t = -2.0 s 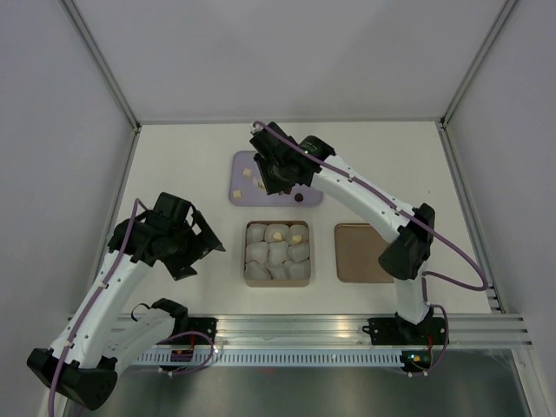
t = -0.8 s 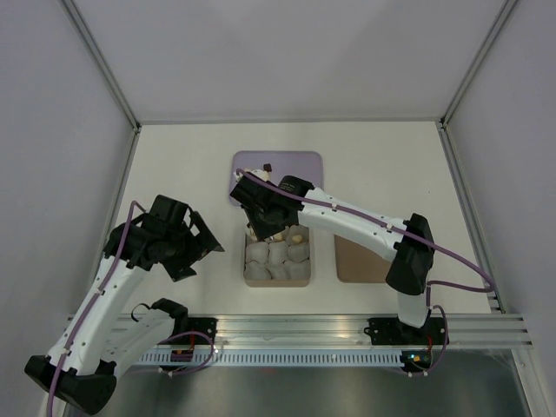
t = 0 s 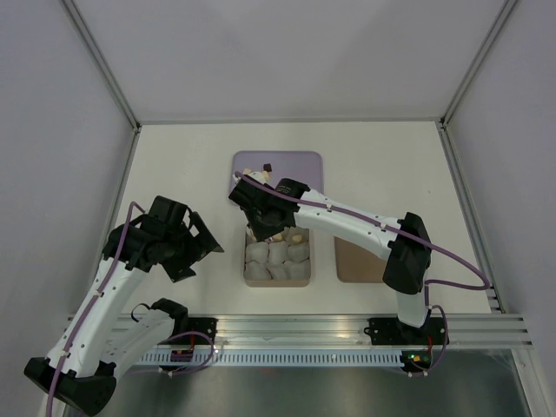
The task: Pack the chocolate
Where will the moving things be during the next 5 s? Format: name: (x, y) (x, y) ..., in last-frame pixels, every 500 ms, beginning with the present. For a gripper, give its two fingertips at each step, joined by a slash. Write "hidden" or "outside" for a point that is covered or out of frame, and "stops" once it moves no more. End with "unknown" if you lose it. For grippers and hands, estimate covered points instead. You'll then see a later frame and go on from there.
robot's right gripper: (260, 237)/(266, 234) (262, 237)/(268, 234) (263, 235)/(268, 233) (261, 235)/(267, 233) (264, 238)/(270, 235) (263, 238)/(270, 235) (262, 237)/(270, 233) (262, 232)/(269, 229) (274, 199)/(282, 198) (281, 184)/(288, 184) (283, 186)/(291, 186)

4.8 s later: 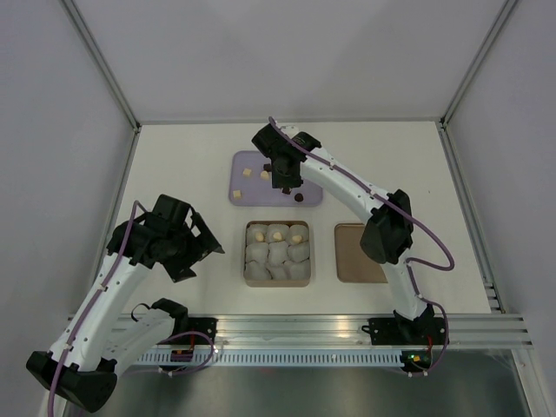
robot's right gripper: (282, 186)/(290, 186) (283, 187)/(291, 187) (283, 188)/(292, 188) (282, 190)/(291, 190) (282, 189)/(290, 189) (283, 188)/(290, 188) (284, 187)/(290, 187) (286, 184)/(292, 184) (291, 180)/(297, 180) (290, 222)/(296, 221) (298, 248)/(304, 247)

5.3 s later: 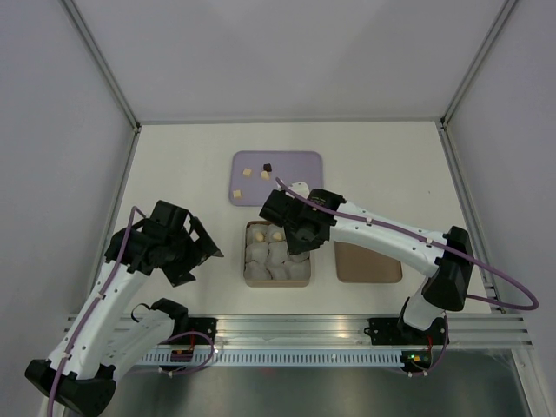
robot's right gripper: (296, 250)/(303, 249) (295, 252)/(302, 250) (295, 253)/(302, 251) (295, 254)/(302, 252) (296, 256)/(303, 255) (296, 255)/(302, 254) (295, 255)/(304, 253) (293, 249)/(301, 248) (289, 202)/(299, 202) (296, 187)/(305, 186) (295, 189)/(304, 189)

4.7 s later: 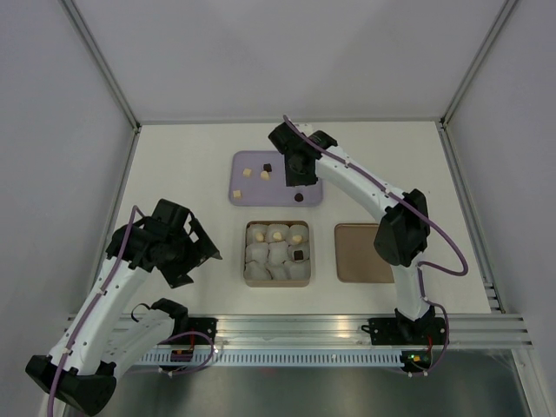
robot's right gripper: (295, 185)/(304, 184) (296, 192)/(305, 192) (296, 196)/(304, 195) (296, 196)/(303, 195) (297, 196)/(303, 195) (299, 195)/(304, 194) (302, 190)/(308, 189) (289, 207)/(295, 205) (284, 251)/(290, 249) (281, 258)/(287, 256) (281, 260)/(287, 257)

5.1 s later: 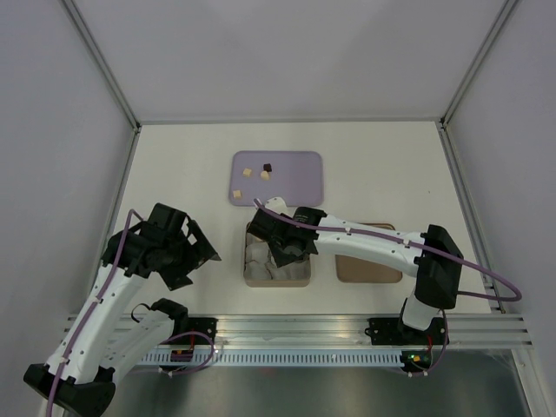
robot's left gripper: (192, 280)/(218, 258) (192, 280)/(218, 258) (192, 280)/(218, 258) (192, 280)/(218, 258) (192, 279)/(218, 257) (191, 275)/(217, 254) (195, 268)/(220, 246) stops
robot's right gripper: (281, 260)/(287, 258) (281, 260)/(287, 257) (278, 258)/(287, 255) (275, 236)/(285, 234) (271, 160)/(281, 159) (267, 158)/(276, 157) (266, 151)/(275, 150) (261, 143)/(270, 143) (263, 143)/(271, 142) stops

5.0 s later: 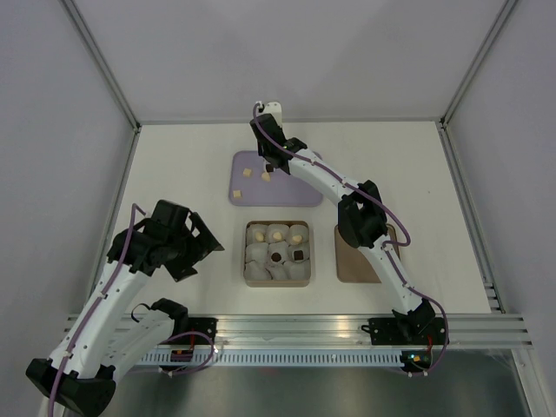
square dark chocolate: (269, 168) (272, 169) (271, 176) (262, 225) (259, 242) (260, 249) (259, 253) stops
robot's right gripper: (266, 145)/(271, 144) (268, 144)/(273, 144) (266, 153)/(272, 151) (257, 206)/(262, 204) (251, 220)/(256, 217) (250, 230)/(255, 228) (250, 231)/(255, 229) (248, 230)/(253, 228) (247, 230)/(254, 227) (252, 218)/(260, 215) (251, 158)/(261, 156)

